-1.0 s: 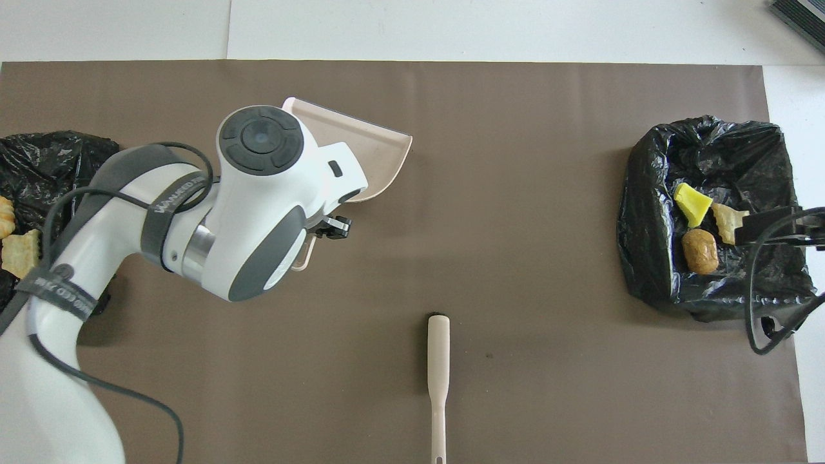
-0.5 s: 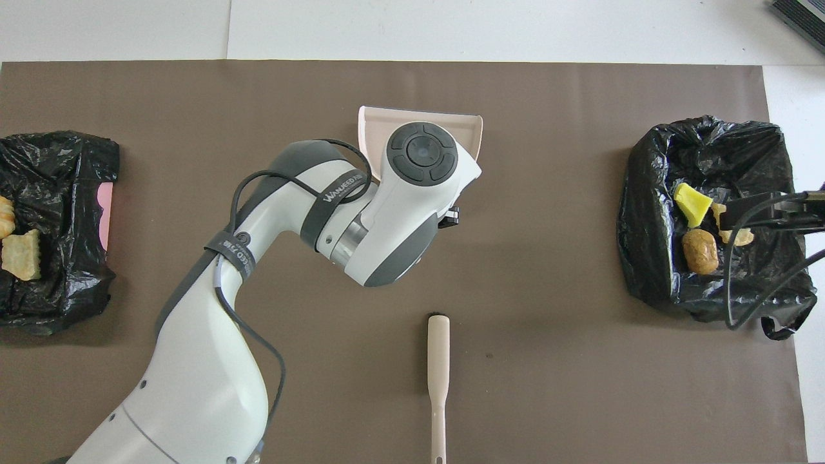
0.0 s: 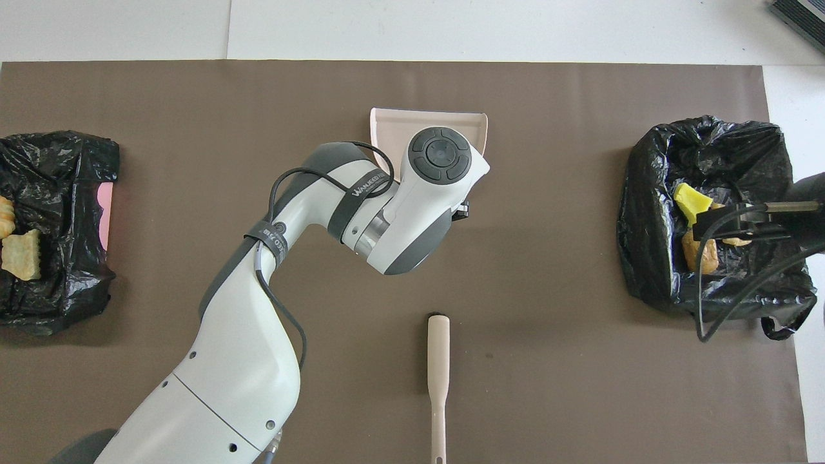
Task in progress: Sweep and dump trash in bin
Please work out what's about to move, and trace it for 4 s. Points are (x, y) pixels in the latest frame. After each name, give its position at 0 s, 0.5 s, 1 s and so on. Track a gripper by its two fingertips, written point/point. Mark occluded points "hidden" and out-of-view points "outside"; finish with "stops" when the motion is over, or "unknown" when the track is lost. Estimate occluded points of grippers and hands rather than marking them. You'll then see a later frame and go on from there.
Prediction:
robot's left gripper: (433, 216)/(417, 216) (440, 212)/(408, 211) (374, 189)/(319, 183) (239, 216)/(171, 203) (127, 216)/(48, 202) (126, 212)/(46, 198) (95, 214)/(14, 204) (100, 224)/(20, 213) (100, 224)/(21, 213)
robot's right gripper: (770, 232)/(698, 231) (783, 229)/(712, 226) (806, 228)/(733, 227) (801, 227)/(728, 227) (803, 236)/(732, 234) stops

